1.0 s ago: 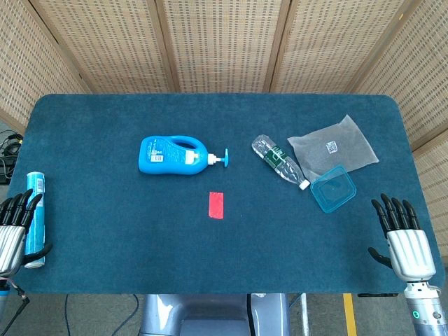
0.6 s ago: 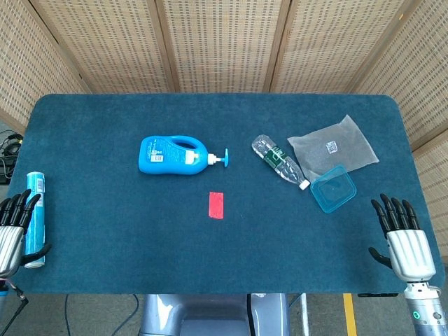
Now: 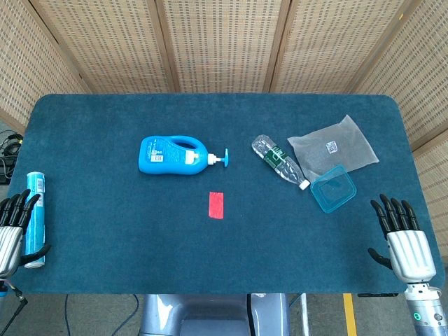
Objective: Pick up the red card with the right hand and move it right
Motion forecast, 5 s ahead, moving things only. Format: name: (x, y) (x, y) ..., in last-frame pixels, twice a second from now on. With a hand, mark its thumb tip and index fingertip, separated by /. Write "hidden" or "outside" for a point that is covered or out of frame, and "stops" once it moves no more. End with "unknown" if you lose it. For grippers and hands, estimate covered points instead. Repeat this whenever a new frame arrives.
left robot hand: (50, 245)/(39, 195) (49, 244)/(37, 195) (47, 244)/(35, 192) (48, 243)/(35, 192) (46, 242)/(34, 191) (45, 240)/(31, 190) (44, 240)/(29, 189) (44, 239)/(29, 188) (44, 239)/(30, 189) stops
right robot hand: (369, 249)/(371, 201) (350, 243)/(348, 195) (297, 234)/(288, 188) (253, 239)/(244, 193) (235, 235)/(225, 192) (224, 232)/(211, 190) (215, 227)/(199, 186) (213, 223)/(199, 182) (215, 220)/(204, 182) (218, 216)/(210, 178) (221, 213)/(218, 190)

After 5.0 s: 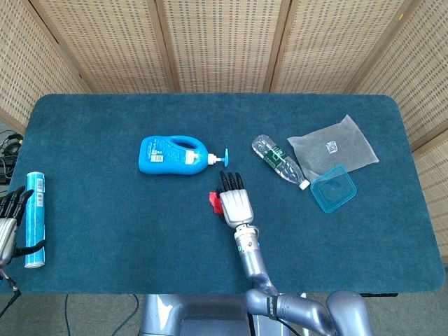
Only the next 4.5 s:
red card: (216, 203) (216, 202) (216, 202) (216, 202) (216, 201) (216, 199) (219, 193) (228, 185) (254, 191) (270, 202)
left robot hand: (46, 241)/(33, 190) (45, 241)/(33, 190) (46, 241)/(34, 190) (46, 241)/(34, 190) (46, 241)/(34, 190) (46, 241)/(34, 190) (46, 241)/(35, 190) (48, 242)/(37, 191) (51, 243)/(41, 193) (53, 245)/(44, 194)
right robot hand: (221, 213)/(218, 190) (221, 211)/(218, 195) (221, 210)/(217, 198) (220, 209)/(217, 200) (218, 207)/(216, 200) (219, 205)/(216, 198) (224, 198)/(221, 192) (234, 191)/(232, 185) (262, 198)/(261, 192) (280, 209)/(279, 203)

